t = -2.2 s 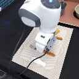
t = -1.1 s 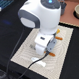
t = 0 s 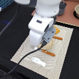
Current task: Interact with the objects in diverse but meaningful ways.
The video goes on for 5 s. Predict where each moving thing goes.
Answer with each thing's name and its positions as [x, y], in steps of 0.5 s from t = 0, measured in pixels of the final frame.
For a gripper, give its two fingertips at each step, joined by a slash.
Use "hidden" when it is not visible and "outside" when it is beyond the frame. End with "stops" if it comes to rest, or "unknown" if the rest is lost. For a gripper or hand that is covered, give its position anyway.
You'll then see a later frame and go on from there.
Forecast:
gripper: [42, 40]/[46, 35] [33, 44]/[37, 39] [25, 50]/[30, 44] [24, 54]/[29, 48] [25, 55]/[30, 50] [23, 57]/[32, 48] [26, 57]/[36, 47] [29, 58]/[40, 49] [37, 62]/[46, 51] [39, 66]/[46, 55] [38, 66]/[43, 59]

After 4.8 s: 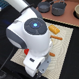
white toy fish: hidden hidden hidden [50, 47] [55, 35] [49, 38] [42, 40] [43, 40] [45, 40] [46, 40] [46, 40]
gripper: [38, 66]/[44, 57] [39, 64]/[41, 61] [43, 62]/[44, 59] [55, 48]/[55, 45] [60, 35]/[60, 33] [52, 35]/[52, 33] [46, 39]/[45, 37] [47, 41]/[46, 39] [50, 38]/[49, 36] [50, 39]/[50, 37] [52, 39]/[51, 34]

